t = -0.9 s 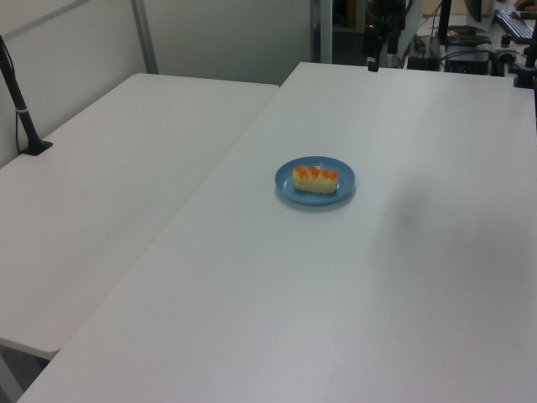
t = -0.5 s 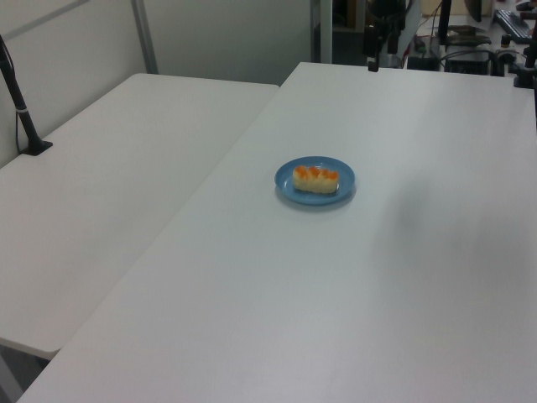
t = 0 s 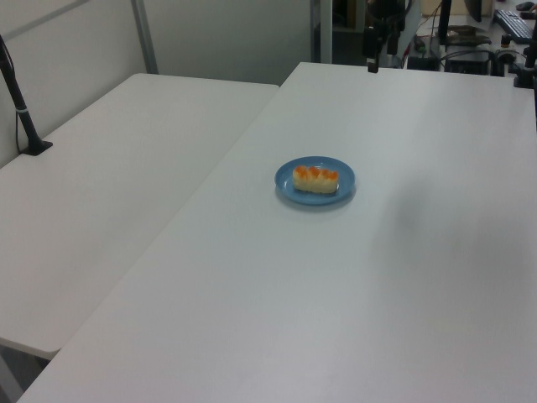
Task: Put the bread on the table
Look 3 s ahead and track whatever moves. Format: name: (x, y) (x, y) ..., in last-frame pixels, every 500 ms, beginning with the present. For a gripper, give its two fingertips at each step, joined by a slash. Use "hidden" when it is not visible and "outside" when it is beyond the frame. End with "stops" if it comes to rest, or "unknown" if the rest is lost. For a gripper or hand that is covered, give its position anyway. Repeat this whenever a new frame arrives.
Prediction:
golden bread loaf: (315, 180) (315, 180) (315, 180) (315, 181) (303, 168) (293, 195) (291, 232)
gripper: (391, 56)/(373, 72) (375, 73)/(358, 90) (332, 146)/(318, 166) (320, 176)/(308, 195) (308, 151)/(299, 162) (292, 196)/(282, 210) (296, 232)/(286, 253)

